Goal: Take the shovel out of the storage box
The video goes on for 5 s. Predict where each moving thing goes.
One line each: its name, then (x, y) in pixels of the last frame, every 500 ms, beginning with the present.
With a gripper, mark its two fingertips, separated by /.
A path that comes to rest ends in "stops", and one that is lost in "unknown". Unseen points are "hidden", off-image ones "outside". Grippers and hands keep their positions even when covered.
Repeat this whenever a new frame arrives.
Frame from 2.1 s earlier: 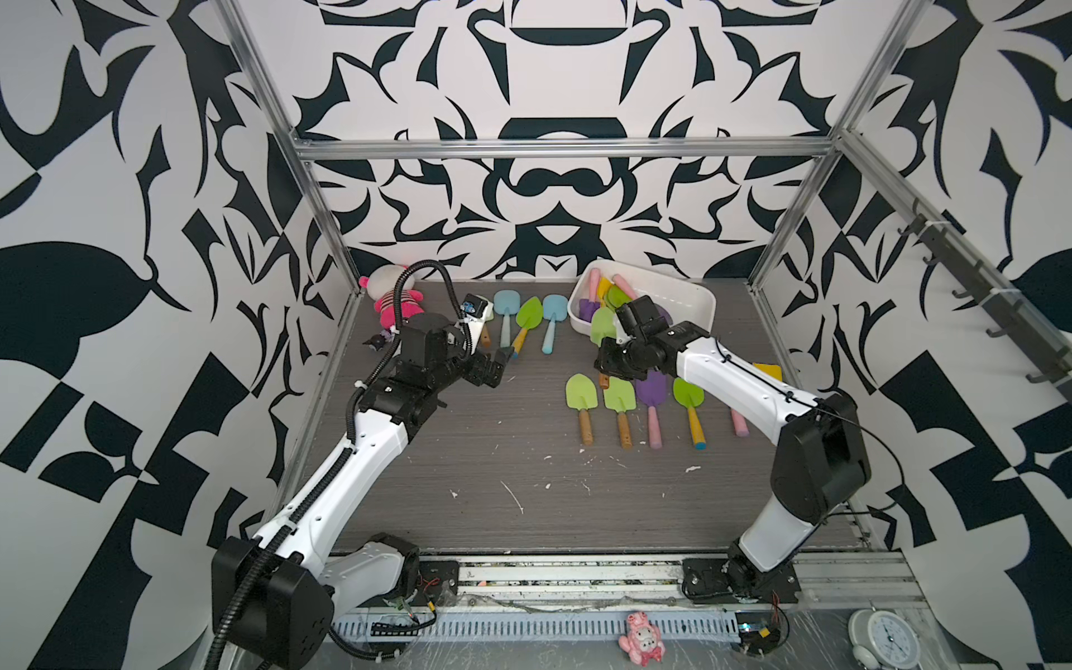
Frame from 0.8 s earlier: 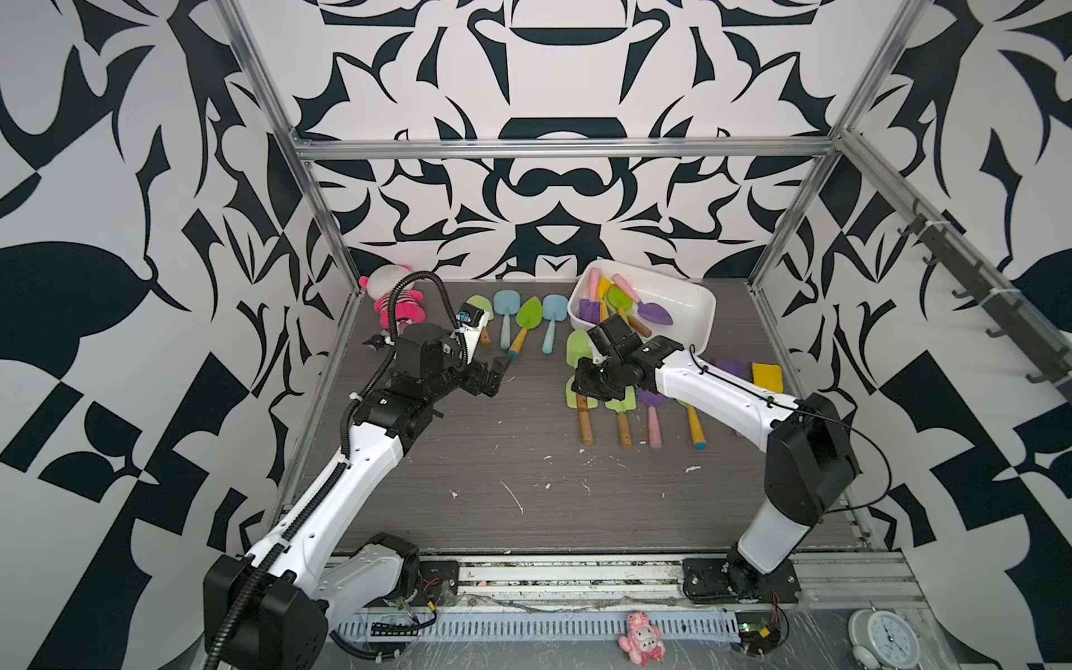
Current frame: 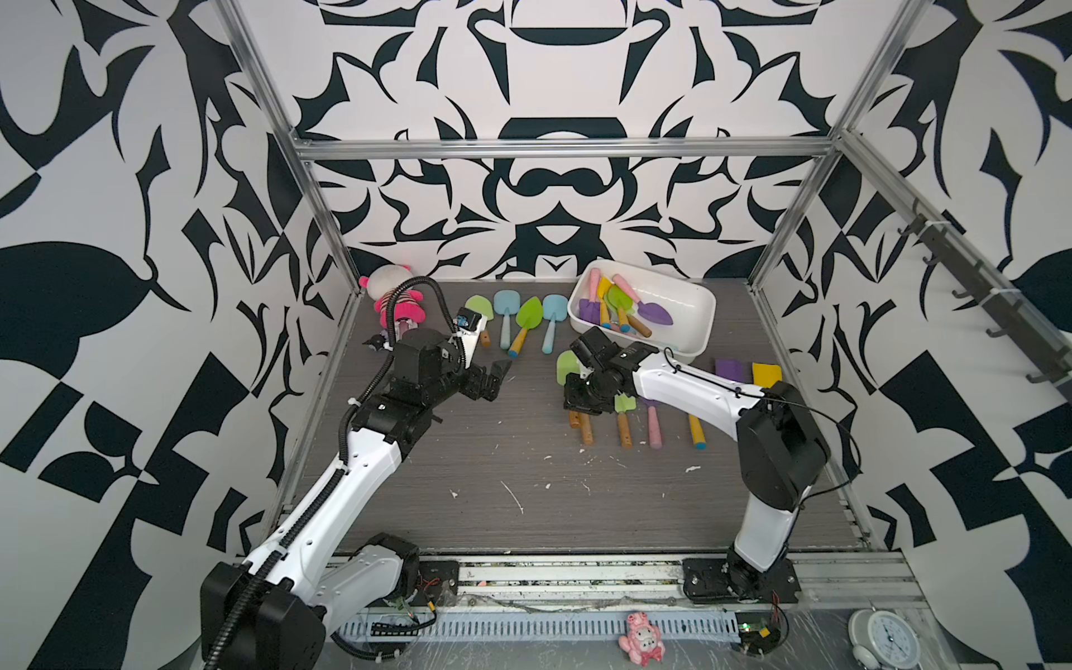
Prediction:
light green shovel with wooden handle: (569, 387) (562, 390) (557, 394) (552, 399) (553, 402) (554, 404) (549, 404) stops
robot's left gripper: (469, 342)/(509, 361) (469, 347)/(509, 366) (468, 347)/(508, 366) (468, 352)/(508, 371) (469, 353)/(508, 371) (468, 354)/(507, 373) (468, 355)/(507, 374) (466, 356)/(506, 375) (466, 359)/(505, 377) (465, 367)/(504, 385) (465, 370)/(504, 388)
robot's right gripper: (566, 406)/(574, 408) (559, 407)/(567, 409) (554, 410)/(562, 412) (550, 416)/(558, 416) (551, 418)/(559, 419) (552, 420)/(560, 421) (547, 423)/(555, 423) stops

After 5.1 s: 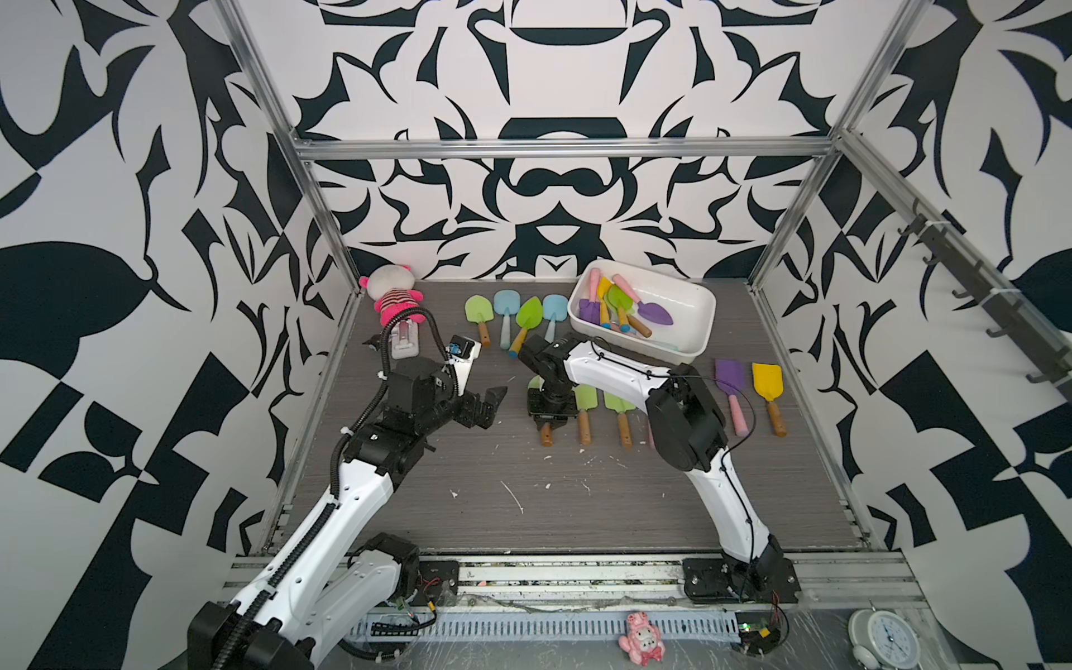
robot's left gripper: (465, 370)/(504, 388) (466, 370)/(505, 389) (467, 368)/(505, 388) (466, 348)/(506, 368) (464, 328)/(505, 350) (467, 319)/(508, 342) (475, 312)/(515, 335) (495, 299)/(532, 319) (504, 299)/(539, 316) stops
robot's right gripper: (540, 428)/(549, 428) (536, 426)/(552, 427) (533, 414)/(553, 416) (542, 386)/(568, 385) (562, 345)/(596, 341) (611, 311)/(647, 314) (640, 296)/(663, 296) (644, 293)/(661, 289) (636, 297)/(651, 292) (635, 304)/(647, 298) (639, 301)/(643, 298)

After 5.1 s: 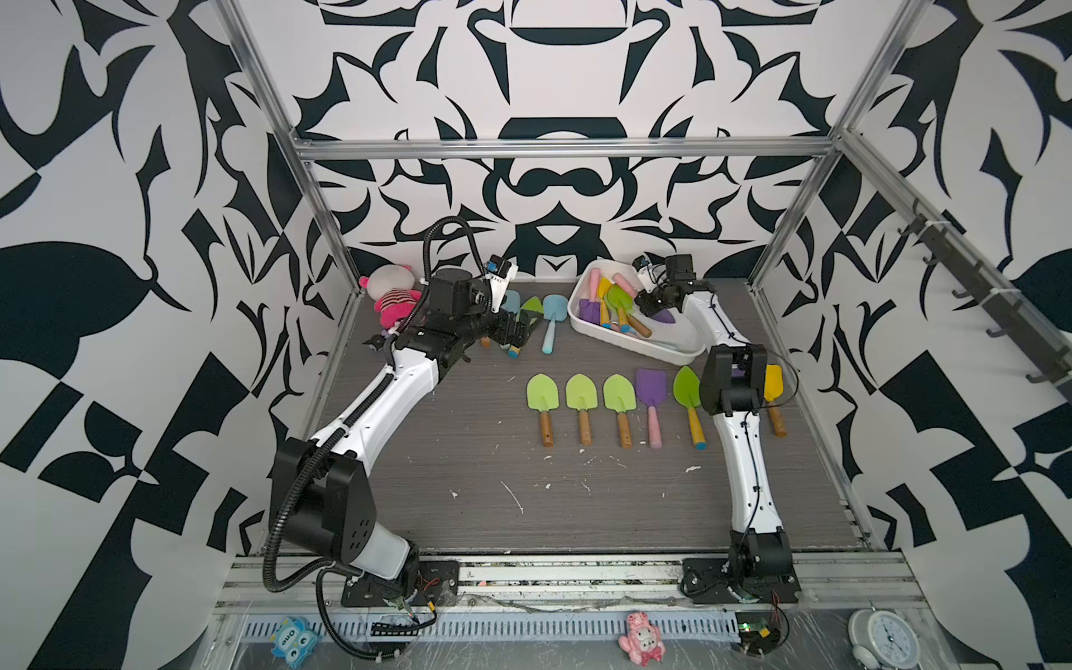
purple pointed shovel with pink handle: (645, 300) (650, 292) (654, 283) (641, 275) (598, 296) (584, 307) (580, 312) (567, 318) (550, 325) (531, 337) (503, 356)
robot's left gripper: (507, 299)/(541, 316) (507, 298)/(542, 315) (518, 273)/(552, 281) (541, 265)/(570, 262) (547, 282)/(571, 270) (541, 296)/(563, 282) (547, 305)/(559, 295) (553, 309)/(559, 304) (518, 323)/(523, 316) (498, 342)/(501, 334) (474, 370)/(477, 361)
robot's right gripper: (637, 300)/(641, 298) (639, 296)/(643, 293) (644, 283)/(648, 280) (635, 277)/(639, 272) (591, 297)/(593, 292) (578, 307)/(580, 302) (575, 312)/(577, 307) (573, 320)/(575, 315) (565, 308)/(576, 290) (583, 290)/(604, 273) (593, 294)/(617, 278)

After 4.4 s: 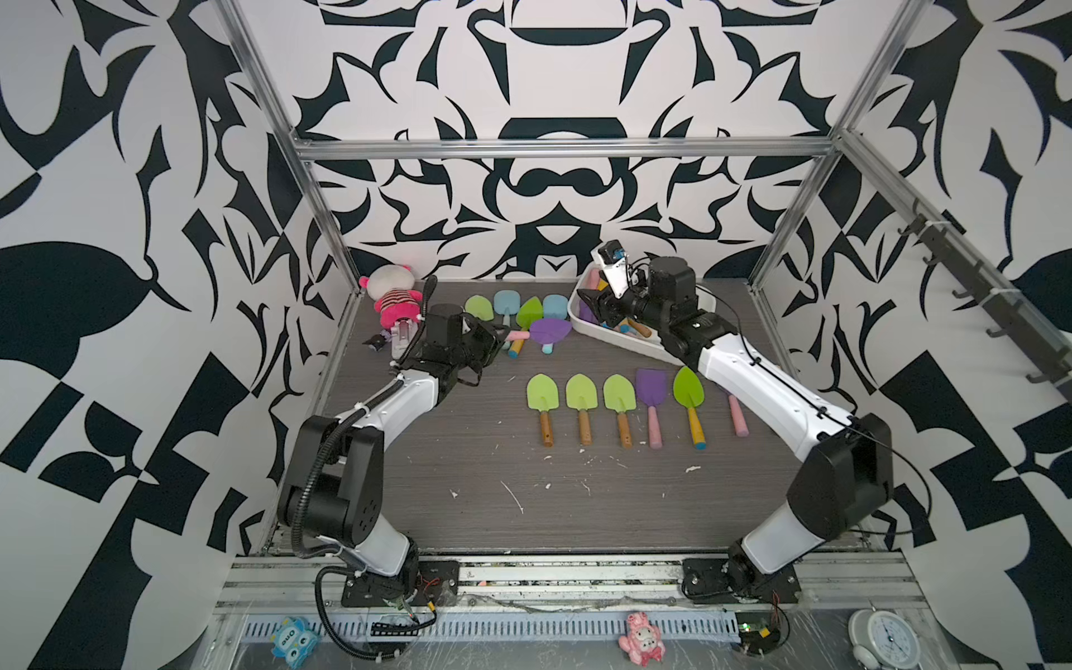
purple pointed shovel with pink handle: (536, 333) (509, 352) (497, 385) (496, 416) stops
robot's left gripper: (504, 336)/(508, 329) (477, 364)/(480, 356) (472, 395)/(475, 385) (476, 424)/(478, 414) (490, 428)/(493, 419) (497, 428)/(500, 419) (500, 438)/(508, 422) (499, 448)/(512, 420) (492, 458)/(511, 420) (485, 464)/(506, 423) (465, 445)/(486, 401)
robot's right gripper: (579, 292)/(598, 275) (592, 291)/(616, 276) (596, 296)/(619, 279) (611, 304)/(637, 286) (624, 315)/(650, 297) (629, 335)/(656, 320) (632, 338)/(658, 324) (632, 340)/(659, 326) (632, 342)/(658, 327) (634, 342)/(661, 328) (630, 328)/(659, 317)

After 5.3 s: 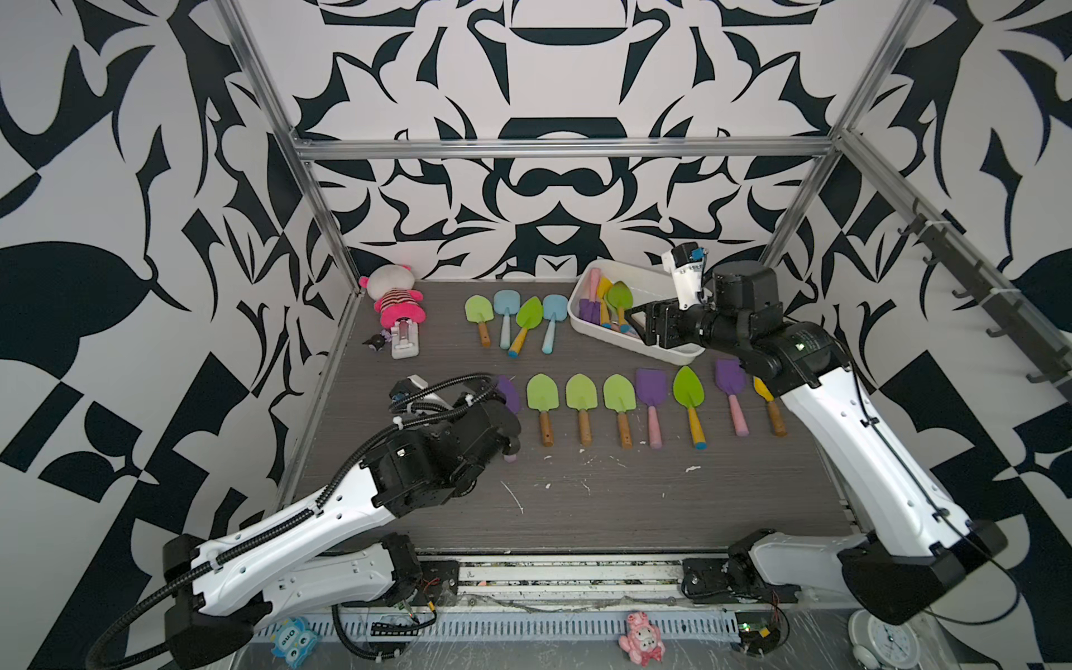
green pointed shovel with yellow handle: (621, 307) (621, 307) (621, 307) (621, 307) (622, 307) (625, 305) (638, 294) (651, 292) (654, 308) (630, 334) (564, 363)
robot's left gripper: (452, 413)/(482, 375) (458, 324)/(505, 312) (486, 314)/(529, 322) (469, 328)/(513, 339) (460, 332)/(505, 342) (447, 333)/(493, 339) (443, 333)/(490, 338) (437, 338)/(483, 336) (418, 363)/(467, 360) (418, 378)/(467, 376) (417, 390)/(466, 387)
robot's right gripper: (627, 312)/(656, 306) (636, 291)/(660, 299) (624, 294)/(643, 303) (620, 311)/(637, 318) (616, 319)/(629, 325) (619, 325)/(626, 328) (632, 315)/(639, 318) (645, 317)/(652, 321) (651, 338)/(658, 342) (627, 371)/(635, 374) (564, 398)/(572, 401)

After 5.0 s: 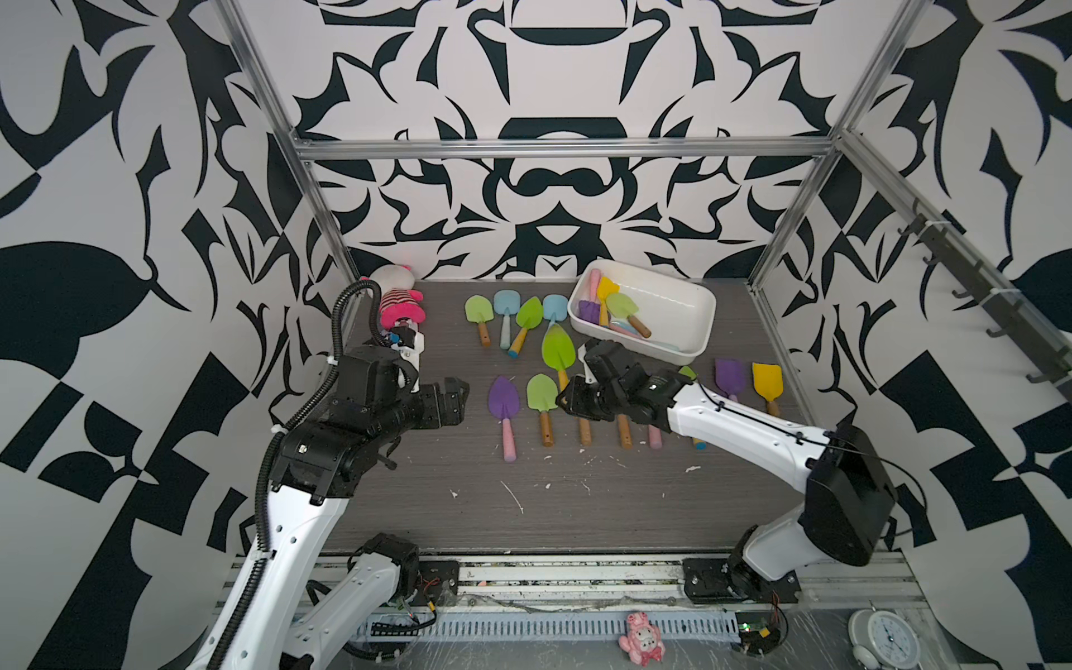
green pointed shovel with yellow handle: (559, 365) (503, 388) (475, 403) (471, 412) stops
robot's left gripper: (417, 390)/(466, 388) (404, 401)/(453, 392) (398, 409)/(448, 398) (397, 410)/(447, 398) (394, 410)/(445, 397) (395, 408)/(446, 396) (397, 406)/(447, 394) (400, 402)/(449, 389) (395, 393)/(445, 377) (413, 370)/(460, 356) (458, 334)/(503, 334)
robot's right gripper: (559, 400)/(567, 402) (494, 419)/(503, 421) (464, 436)/(472, 439) (461, 442)/(470, 445) (457, 446)/(468, 450) (455, 448)/(467, 453) (456, 448)/(470, 453) (453, 440)/(474, 446) (465, 438)/(491, 438) (537, 404)/(562, 399) (610, 339)/(632, 341)

